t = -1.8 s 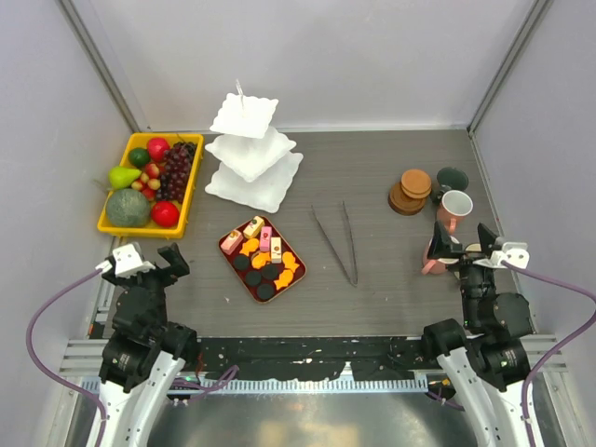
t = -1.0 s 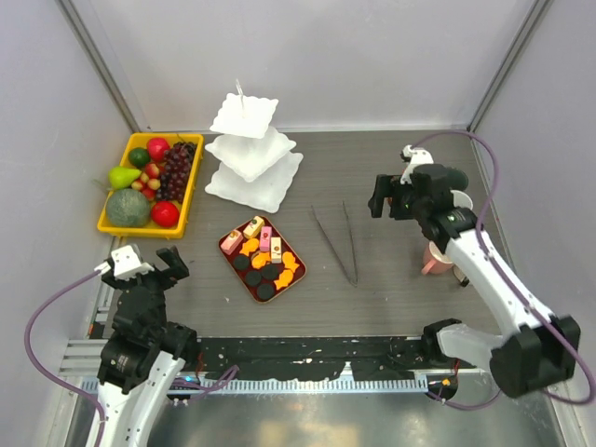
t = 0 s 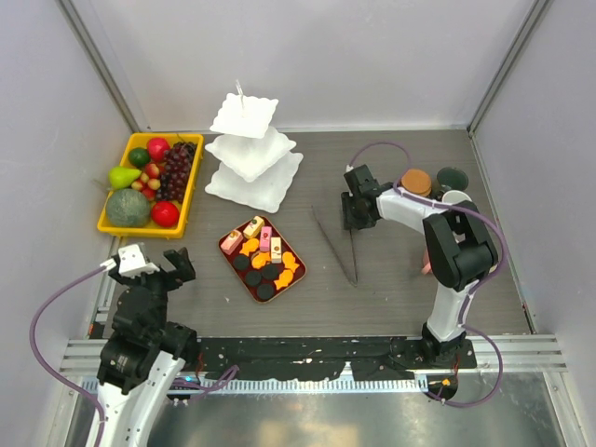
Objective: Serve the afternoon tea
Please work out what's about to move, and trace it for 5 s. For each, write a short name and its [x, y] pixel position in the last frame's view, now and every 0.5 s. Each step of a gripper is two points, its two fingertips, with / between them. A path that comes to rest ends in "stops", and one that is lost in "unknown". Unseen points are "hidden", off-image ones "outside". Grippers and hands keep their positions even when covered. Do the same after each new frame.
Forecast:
metal tongs: [341, 244] [338, 242] [332, 234] [323, 219] [320, 213] [319, 214] [317, 215] [312, 220] [306, 221] [296, 216] [269, 214]
robot's left gripper: [148, 257]/[183, 247] [167, 254]/[201, 250] [217, 244]/[244, 249] [272, 230]/[286, 243] [304, 225]/[313, 235] [317, 234]/[325, 240] [318, 236]/[325, 239] [314, 239]/[317, 239] [302, 235]/[306, 237] [293, 231]/[296, 232] [268, 224]/[277, 225]
robot's right gripper: [347, 228]/[358, 227] [347, 230]/[348, 230] [334, 219]/[336, 220] [319, 200]/[320, 200] [313, 194]/[313, 194] [309, 196]/[309, 196] [308, 197]/[308, 197] [307, 200]/[307, 200] [306, 201]/[307, 202] [305, 202]/[307, 204] [309, 212]/[316, 214]

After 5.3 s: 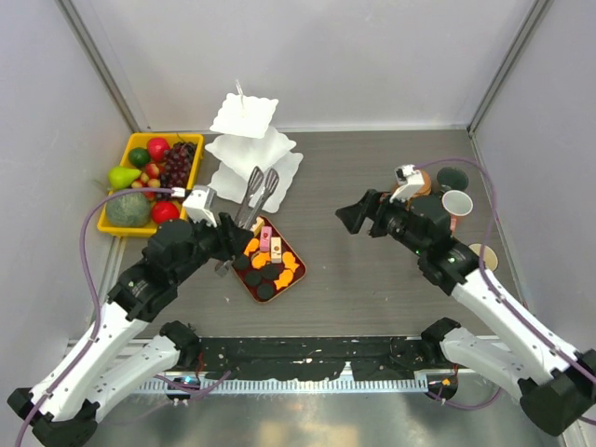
metal tongs: [248, 214] [240, 237] [273, 243] [280, 246] [283, 247] [283, 252] stops
robot's left gripper: [239, 229]/[252, 232] [231, 250]/[242, 253] [262, 252]/[273, 258] [272, 254]/[282, 260] [272, 254]/[282, 262] [267, 252]/[285, 267] [272, 255]/[286, 264] [279, 260]/[287, 265] stops
robot's right gripper: [338, 212]/[364, 210] [378, 215]/[411, 212] [308, 227]/[327, 233] [295, 211]/[309, 225] [296, 212]/[304, 223] [294, 215]/[300, 223] [293, 216]/[299, 224] [293, 213]/[302, 227] [297, 212]/[305, 224] stops

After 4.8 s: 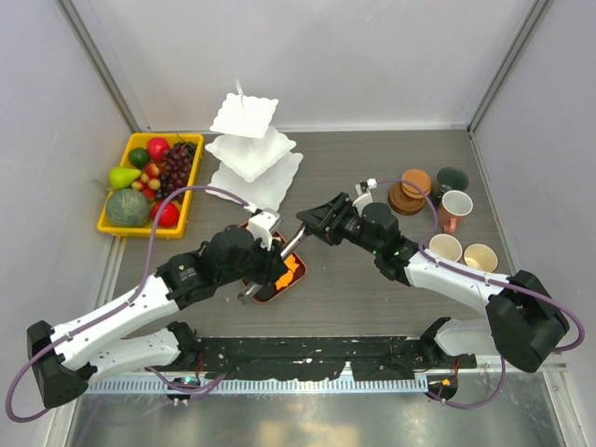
metal tongs: [281, 254] [282, 257] [282, 260] [282, 261] [281, 260] [252, 254] [231, 261] [221, 261] [220, 256] stops
robot's left gripper: [278, 262]/[287, 267] [276, 262]/[289, 269] [276, 264]/[288, 272] [275, 270]/[286, 278] [275, 274]/[279, 277] [250, 267]/[255, 269] [227, 274]/[232, 275] [219, 275]/[224, 276] [211, 271]/[224, 273] [202, 263]/[219, 268] [199, 261]/[215, 268]
robot's right gripper: [298, 216]/[304, 224] [298, 218]/[304, 226] [298, 220]/[304, 228] [297, 220]/[303, 228] [304, 215]/[311, 227] [377, 201]/[403, 212] [447, 211]/[487, 223] [456, 228]/[496, 240] stops

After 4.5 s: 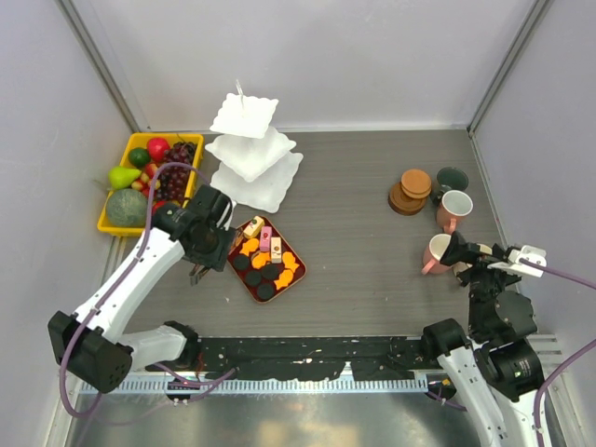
metal tongs: [218, 253] [218, 253] [218, 252] [215, 249] [209, 226] [213, 196] [223, 184] [230, 186] [230, 187] [223, 199] [224, 236]
salmon cake slice: [232, 241] [233, 242] [234, 242] [234, 236] [227, 209] [224, 182] [232, 174] [238, 177] stops
robot's left gripper: [202, 263]/[219, 268] [199, 261]/[215, 268] [203, 261]/[217, 267] [207, 262]/[216, 266] [198, 241]/[208, 244] [205, 205]/[214, 205] [220, 190]/[229, 190] [225, 194]/[234, 194] [224, 197]/[237, 196] [215, 214]/[229, 213] [215, 246]/[231, 249]

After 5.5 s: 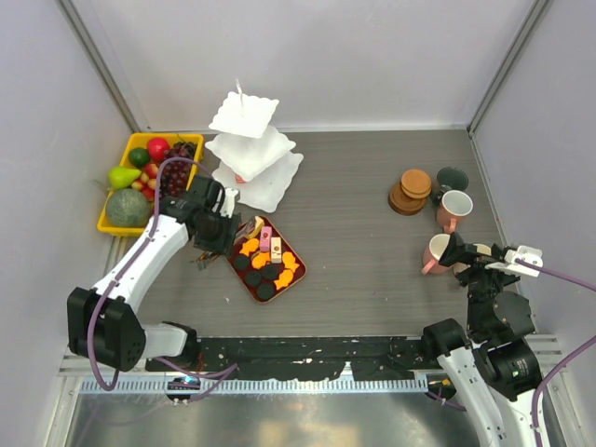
metal tongs: [226, 242] [229, 243] [223, 238] [217, 229] [213, 193] [218, 188] [219, 189] [216, 193] [223, 229] [242, 244] [247, 251]
yellow cake slice: [253, 227] [253, 227] [245, 219] [236, 209] [222, 178] stops
robot's left gripper: [217, 251]/[231, 255] [219, 253]/[232, 257] [221, 256]/[231, 259] [208, 243]/[218, 245] [206, 211]/[216, 210] [212, 201]/[221, 200] [211, 204]/[222, 204] [204, 207]/[220, 206] [212, 240]/[229, 240] [232, 254]/[249, 257] [236, 260]/[250, 262]

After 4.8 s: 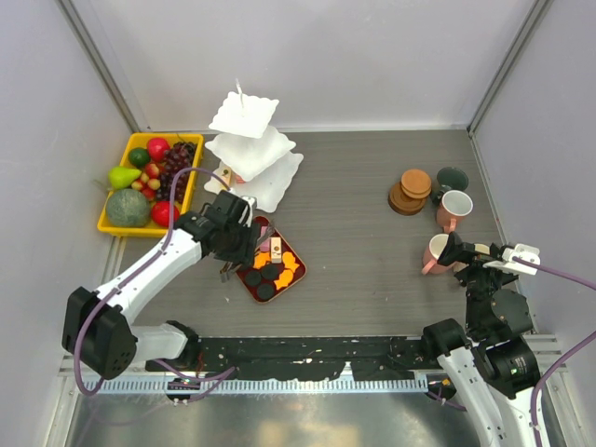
metal tongs: [248, 250] [246, 251] [246, 252] [247, 249] [246, 237] [247, 212] [253, 195] [256, 200] [258, 198] [262, 198] [264, 198]
pink cake slice: [265, 238] [265, 238] [265, 240] [265, 237] [264, 225] [263, 199] hidden hidden hidden hidden hidden
robot's left gripper: [236, 259]/[252, 262] [236, 261]/[250, 264] [238, 264]/[250, 266] [241, 258]/[250, 259] [239, 253]/[247, 255] [241, 220]/[249, 222] [244, 203]/[251, 206] [248, 206]/[254, 209] [250, 200]/[257, 203] [252, 199]/[258, 203] [254, 201]/[263, 207]

